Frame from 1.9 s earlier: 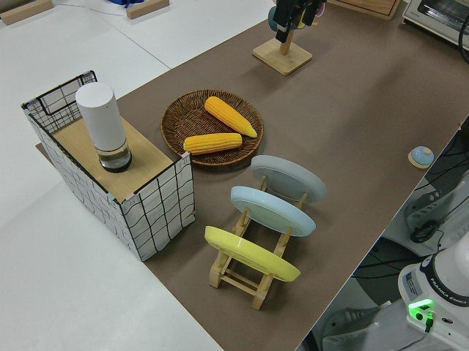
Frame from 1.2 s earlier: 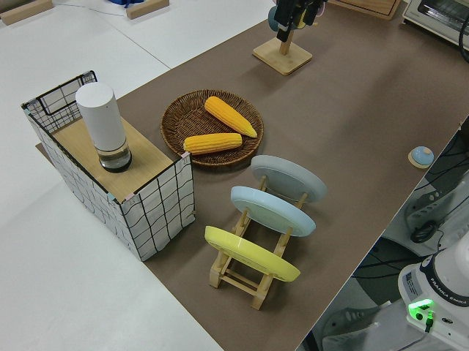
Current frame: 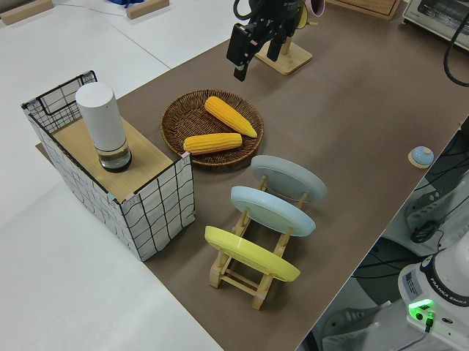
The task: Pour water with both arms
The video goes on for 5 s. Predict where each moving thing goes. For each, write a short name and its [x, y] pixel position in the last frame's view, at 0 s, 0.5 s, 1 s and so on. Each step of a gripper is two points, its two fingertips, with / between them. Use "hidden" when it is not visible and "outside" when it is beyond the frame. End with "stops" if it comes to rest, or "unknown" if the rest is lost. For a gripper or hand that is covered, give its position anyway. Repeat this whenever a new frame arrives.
left gripper: [240, 79]/[272, 59] [203, 115]/[241, 92] [166, 152]/[210, 125] [132, 154]/[177, 127] [104, 150]/[150, 123] [94, 147]/[139, 120] [83, 143]/[129, 117] [80, 149]/[125, 122] stops

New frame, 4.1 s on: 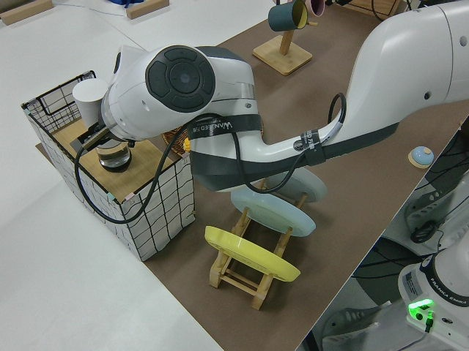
left gripper: [78, 149]/[123, 123] [77, 148]/[123, 122] [77, 148]/[123, 121] [77, 147]/[123, 121] [78, 146]/[122, 121] [79, 145]/[121, 121] [82, 143]/[119, 121] [82, 143]/[119, 121] stops
right gripper: [326, 4]/[339, 4] [323, 4]/[337, 3] [319, 4]/[334, 2] [318, 4]/[331, 1] [318, 5]/[329, 1] [318, 5]/[327, 1] stops

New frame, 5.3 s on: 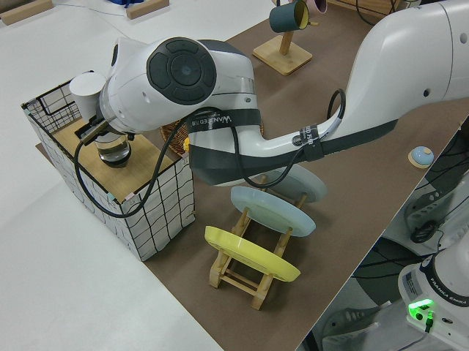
clear water bottle with white sleeve: [100, 119] [98, 116] [97, 111] [99, 104] [100, 98] [112, 81] [127, 60] [149, 47] [183, 48] [215, 49] [245, 48]
left gripper: [81, 137]/[118, 116] [78, 134]/[116, 113] [77, 129]/[115, 108] [78, 122]/[117, 100] [78, 114]/[118, 92] [89, 95]/[130, 74] [104, 73]/[145, 51] [127, 59]/[166, 38] [163, 62]/[199, 41] [198, 64]/[230, 44] [230, 65]/[259, 45]

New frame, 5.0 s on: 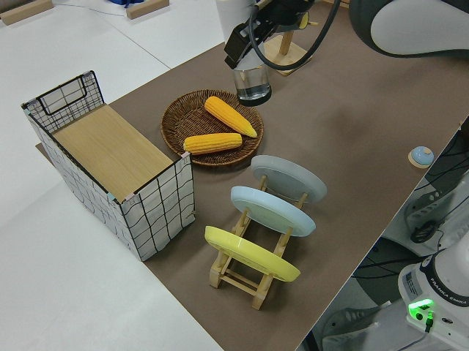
clear water bottle with white sleeve: [245, 48] [269, 61] [294, 74] [308, 80] [315, 82] [322, 84] [324, 86] [325, 86] [329, 89] [337, 93] [351, 98]
pink mug: hidden hidden [347, 83] [342, 89] [335, 99] [328, 109] [325, 112] stops
left gripper: [230, 65]/[259, 45] [256, 77]/[283, 58] [283, 89]/[307, 71] [297, 94]/[320, 77] [304, 95]/[326, 78] [310, 96]/[332, 79] [312, 97]/[334, 80] [313, 98]/[335, 81] [317, 100]/[339, 83] [325, 103]/[347, 87] [340, 107]/[361, 91]
right gripper: outside outside [358, 72]/[363, 76] [353, 79]/[358, 82] [345, 89]/[351, 93] [338, 100]/[343, 103] [335, 102]/[342, 106] [333, 103]/[343, 107] [334, 99]/[348, 105] [340, 87]/[360, 97] [368, 62]/[389, 73]

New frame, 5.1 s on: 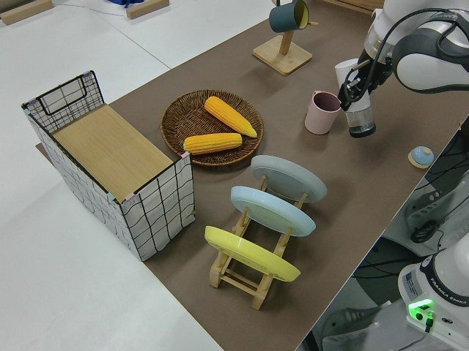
clear water bottle with white sleeve: [355, 99] [355, 102] [355, 106] [358, 109] [361, 113] [360, 113] [359, 113] [359, 113] [359, 113] [359, 111] [359, 107]
left gripper: [344, 108]/[365, 92] [345, 112]/[365, 96] [345, 116]/[365, 100] [348, 119]/[367, 103] [350, 122]/[370, 106] [349, 122]/[369, 106] [348, 122]/[368, 106] [347, 122]/[368, 106] [348, 122]/[368, 106] [348, 120]/[369, 103] [349, 117]/[369, 100]

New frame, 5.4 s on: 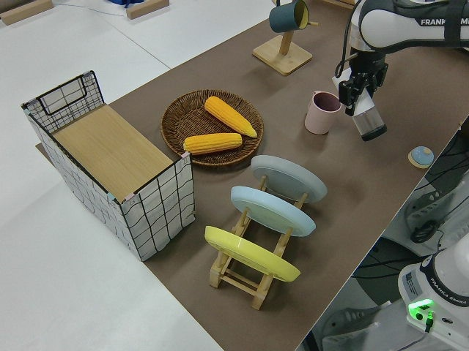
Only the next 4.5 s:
clear water bottle with white sleeve: [359, 105] [352, 106] [345, 107] [312, 79] [275, 47] [227, 39] [177, 41] [137, 56] [118, 76] [108, 99]
left gripper: [350, 114]/[369, 97] [342, 116]/[362, 99] [335, 117]/[356, 101] [300, 92]/[324, 74] [260, 61]/[288, 43] [212, 55]/[243, 35] [161, 57]/[195, 36] [120, 72]/[157, 50] [99, 93]/[138, 71] [88, 115]/[126, 94]

